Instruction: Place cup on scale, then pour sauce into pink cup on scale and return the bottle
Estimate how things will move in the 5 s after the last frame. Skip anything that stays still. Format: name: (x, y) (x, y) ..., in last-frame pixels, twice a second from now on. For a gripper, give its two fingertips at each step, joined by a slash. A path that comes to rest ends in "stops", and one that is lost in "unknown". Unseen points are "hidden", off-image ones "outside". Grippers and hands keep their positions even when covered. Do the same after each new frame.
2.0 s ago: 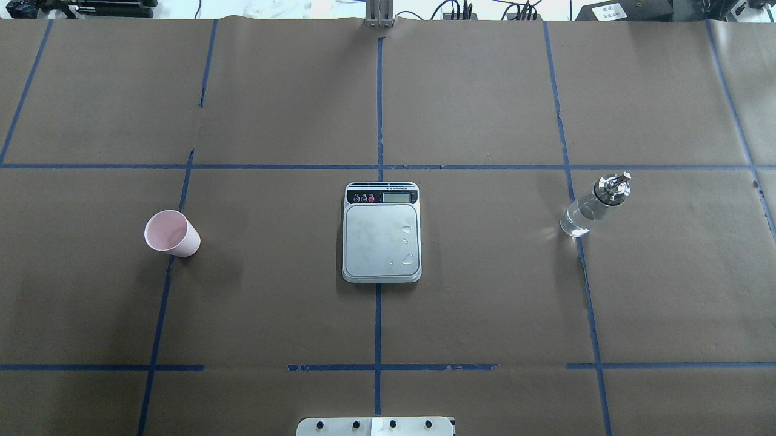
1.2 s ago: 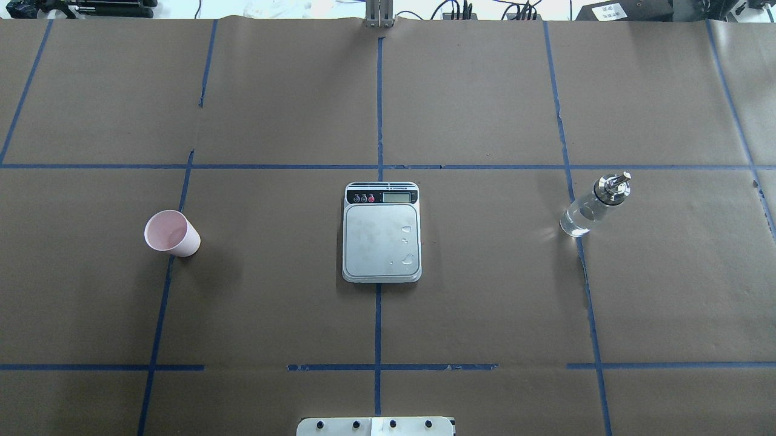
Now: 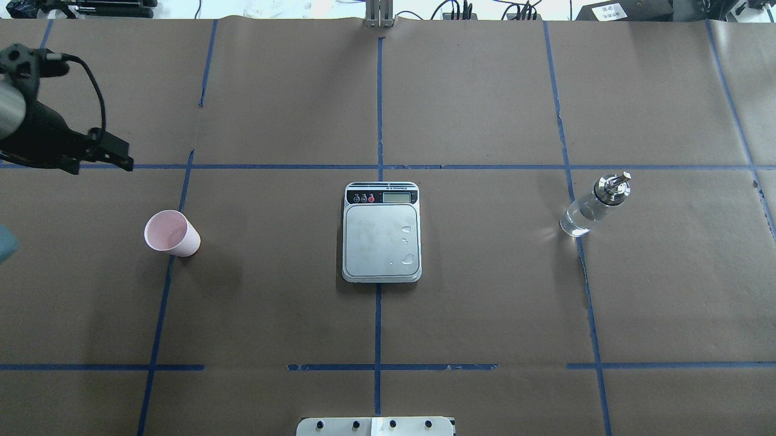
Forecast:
pink cup: (172, 234) (172, 234) (172, 234) (172, 234) (173, 237) (175, 239) (196, 228) (277, 209) (357, 231) (382, 229) (382, 229)
robot's left gripper: (75, 151)/(126, 151) (117, 197)/(167, 190) (106, 217)/(155, 210) (113, 228)/(161, 222) (123, 234)/(164, 229) (149, 233)/(152, 232) (172, 221)/(174, 221) (255, 202)/(257, 201) (337, 233)/(338, 232) (361, 232)/(362, 231) (362, 231)/(363, 231)

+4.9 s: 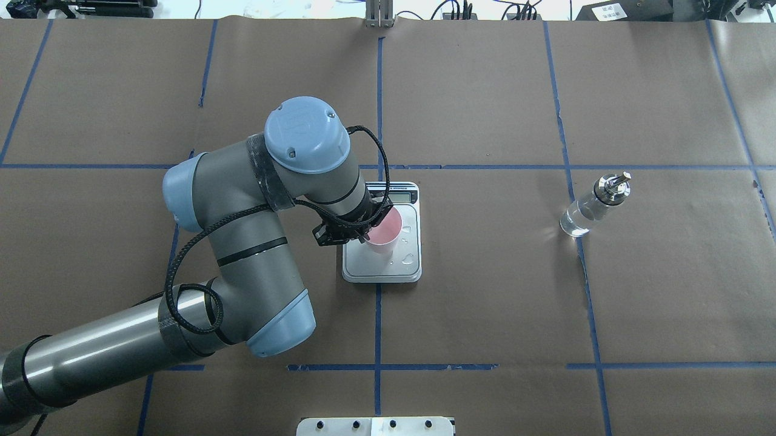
robot's left gripper: (362, 231)/(363, 231) (361, 232)/(362, 231) (362, 231)/(363, 230) (355, 233)/(372, 225) (337, 224)/(382, 204) (304, 202)/(356, 182) (221, 158)/(278, 147) (116, 101)/(175, 109) outside outside outside
robot's right gripper: outside outside outside outside outside outside (683, 199)/(742, 214) (616, 228)/(671, 236) (610, 231)/(658, 233) (620, 224)/(664, 220) (603, 237)/(646, 228)

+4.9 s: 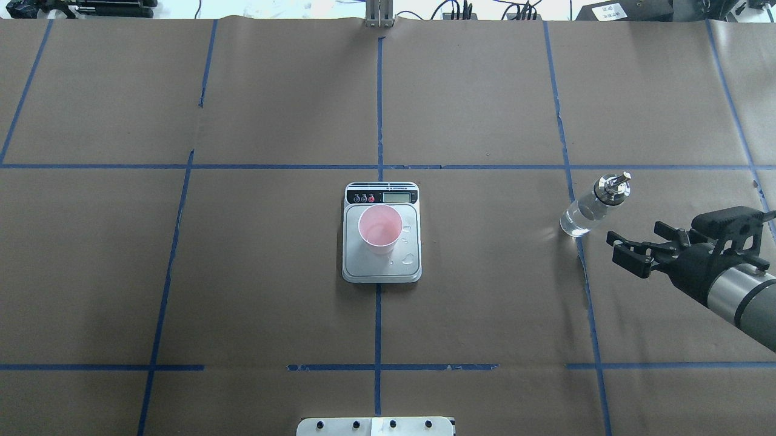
clear glass bottle with metal spout: (594, 206) (594, 206) (594, 206) (594, 206) (594, 206) (595, 207) (589, 198) (579, 178) (557, 148) (534, 137) (511, 151)
robot's right gripper: (607, 235)/(651, 227) (578, 238)/(622, 229) (572, 235)/(617, 224) (570, 225)/(615, 214) (567, 215)/(612, 205) (565, 207)/(609, 197) (557, 197)/(594, 189) (555, 173)/(587, 166) (528, 143)/(564, 132) (504, 136)/(541, 119) (495, 151)/(526, 126)

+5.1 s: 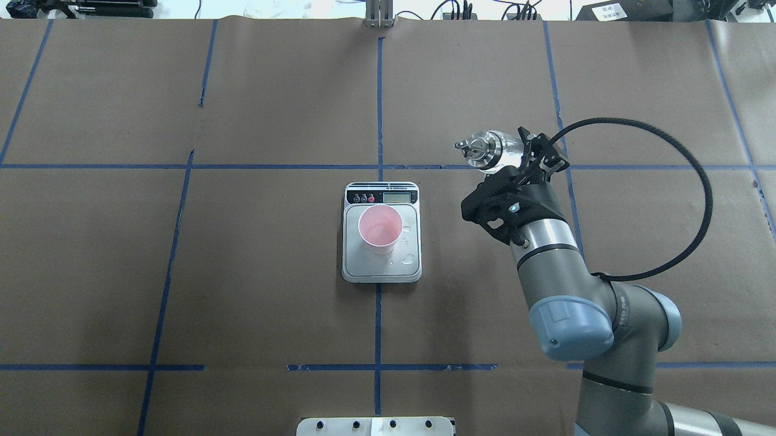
clear glass bottle with metal spout: (509, 153) (496, 156) (483, 159) (472, 165) (468, 179) (472, 183) stops
robot's right gripper: (493, 152)/(523, 128) (480, 159)/(505, 134) (472, 156)/(492, 130) (458, 163)/(471, 138) (460, 172)/(470, 150) (467, 173)/(473, 153) stops

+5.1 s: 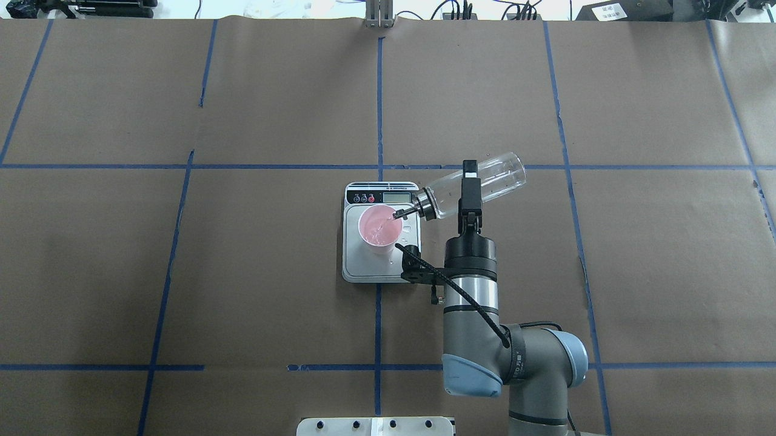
clear glass bottle with metal spout: (472, 187) (470, 187) (468, 189) (462, 188) (459, 191) (480, 200) (518, 200) (558, 198) (595, 196) stops
robot's right gripper: (468, 176)/(471, 157) (466, 176)/(471, 156) (462, 178)/(472, 158) (453, 176)/(472, 156) (447, 178)/(477, 159) (456, 184)/(492, 170) (505, 192)/(540, 184) (556, 185)/(590, 184) (570, 187)/(603, 187) (572, 191)/(605, 190) (571, 195)/(604, 194)

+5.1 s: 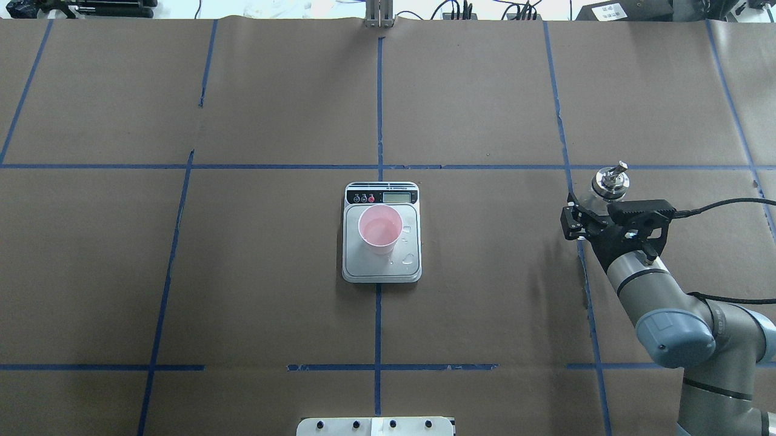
robot's right gripper: (571, 195)/(604, 194) (567, 198)/(599, 198) (570, 199)/(601, 199) (570, 198)/(602, 198) (566, 201)/(612, 200) (566, 201)/(611, 201) (562, 217)/(608, 215) (590, 237)/(637, 233) (615, 243)/(666, 238) (647, 238)/(701, 233) (674, 211)/(731, 204)

